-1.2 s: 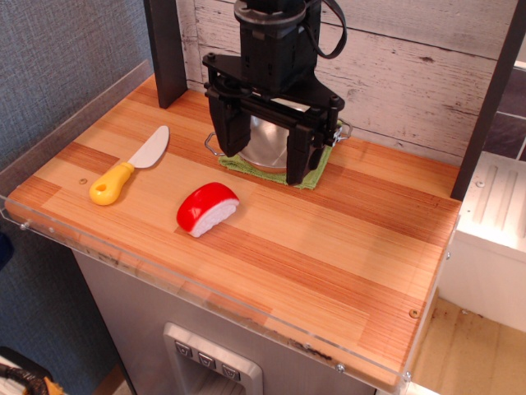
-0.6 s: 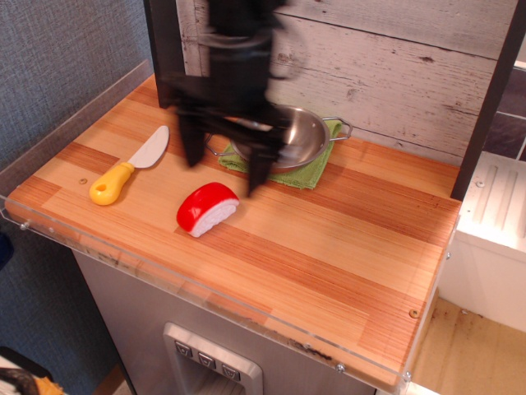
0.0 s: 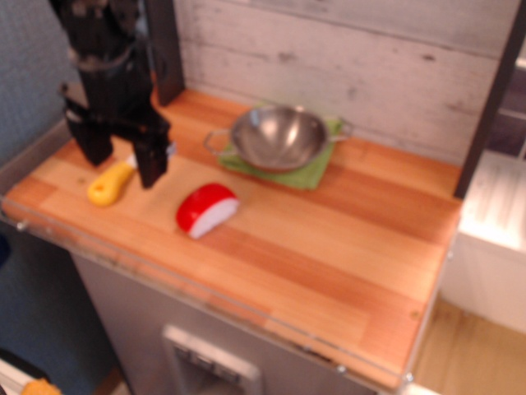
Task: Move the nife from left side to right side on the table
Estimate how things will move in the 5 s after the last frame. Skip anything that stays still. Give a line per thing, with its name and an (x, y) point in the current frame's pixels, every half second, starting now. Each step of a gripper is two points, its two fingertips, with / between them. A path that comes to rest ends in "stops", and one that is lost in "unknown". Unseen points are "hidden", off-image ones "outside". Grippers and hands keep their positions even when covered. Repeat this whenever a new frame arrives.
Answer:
yellow-handled toy knife: (130, 166) (130, 166) (130, 166) (120, 145) (104, 111) (134, 79) (294, 123) (416, 177) (426, 200) (417, 217) (409, 234)
black robot gripper: (96, 165)/(148, 188) (89, 176)/(139, 197) (82, 187)/(130, 207) (72, 171)/(118, 189) (59, 137)/(102, 153) (90, 105)/(131, 119) (253, 151)/(296, 167) (381, 209)/(424, 224) (393, 228)/(438, 244) (379, 235)/(433, 256) (365, 242)/(429, 268)

